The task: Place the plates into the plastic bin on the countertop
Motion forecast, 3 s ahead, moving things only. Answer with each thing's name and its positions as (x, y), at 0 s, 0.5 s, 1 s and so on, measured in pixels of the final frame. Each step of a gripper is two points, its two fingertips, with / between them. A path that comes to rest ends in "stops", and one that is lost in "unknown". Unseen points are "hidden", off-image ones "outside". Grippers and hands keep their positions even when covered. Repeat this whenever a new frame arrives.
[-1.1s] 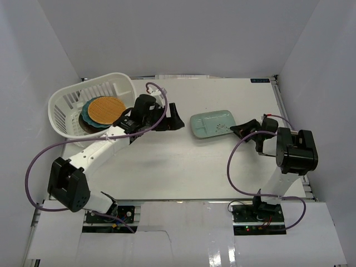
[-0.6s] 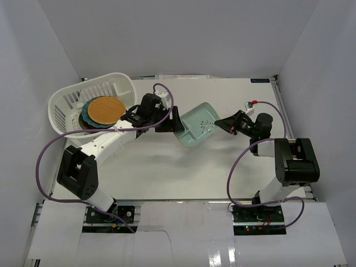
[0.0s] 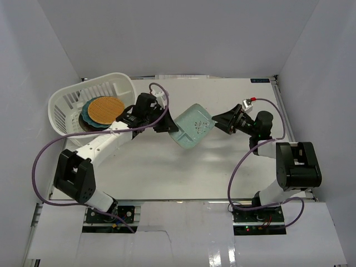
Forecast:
pale green rectangular plate: (192, 126) (119, 92) (105, 102) (102, 102) (106, 102) stops
robot's left gripper: (176, 128)/(177, 128) (108, 98)/(108, 97) (98, 116)/(98, 115) (92, 115)/(98, 109) (82, 105)/(95, 93) (126, 117)/(139, 119) (131, 139)/(145, 143)
robot's right gripper: (213, 117)/(215, 123) (213, 119)/(218, 123) (205, 127)/(211, 131) (202, 131)/(208, 134) (201, 128)/(208, 130) (212, 122)/(222, 118) (223, 138)/(237, 137)

